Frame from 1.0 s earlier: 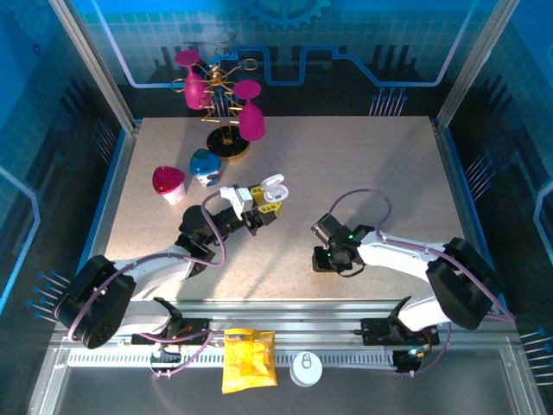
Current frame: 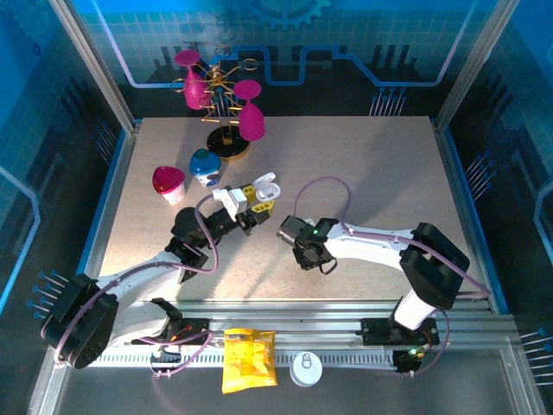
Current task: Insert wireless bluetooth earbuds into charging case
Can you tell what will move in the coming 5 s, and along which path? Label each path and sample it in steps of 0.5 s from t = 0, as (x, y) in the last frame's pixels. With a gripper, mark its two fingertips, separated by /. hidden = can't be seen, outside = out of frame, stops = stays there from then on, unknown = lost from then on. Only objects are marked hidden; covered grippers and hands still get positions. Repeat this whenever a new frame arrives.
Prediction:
white earbud charging case: (266, 188) (266, 190) (265, 190) (265, 190) (265, 190) (266, 191) (270, 197) (277, 208) stops
robot's left gripper: (266, 187)/(273, 198) (265, 189)/(273, 199) (265, 189)/(272, 199) (265, 189)/(272, 200) (265, 189)/(272, 200) (265, 189)/(273, 200) (271, 196)/(277, 207) (280, 207)/(283, 219) (281, 212)/(283, 224) stops
robot's right gripper: (312, 256)/(320, 254) (316, 259)/(321, 257) (314, 258)/(319, 256) (315, 257)/(320, 254) (316, 258)/(321, 255) (315, 252)/(318, 251) (303, 223)/(306, 222) (292, 211)/(293, 210) (290, 211)/(291, 210) (290, 210)/(292, 209) (287, 210)/(293, 207)

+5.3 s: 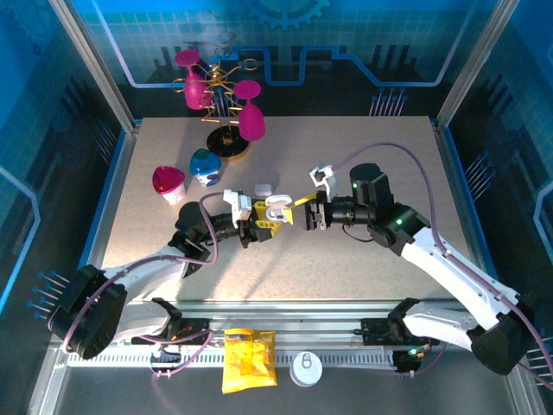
white earbud charging case: (278, 209) (278, 211) (277, 208) (274, 205) (272, 204) (292, 203) (314, 211) (324, 220) stops
robot's left gripper: (280, 208)/(282, 221) (281, 209)/(282, 222) (278, 203)/(281, 215) (275, 200)/(279, 212) (273, 197)/(278, 209) (268, 191)/(281, 224) (268, 205)/(280, 235) (268, 210)/(280, 240) (245, 193)/(268, 215) (189, 193)/(220, 201) (180, 196)/(209, 198)
robot's right gripper: (288, 208)/(298, 203) (284, 181)/(299, 177) (287, 197)/(302, 193) (281, 197)/(287, 205) (279, 197)/(280, 200) (295, 195)/(297, 198) (324, 210)/(328, 212) (328, 217)/(335, 221) (331, 206)/(354, 215) (364, 193)/(397, 194) (360, 199)/(390, 197)

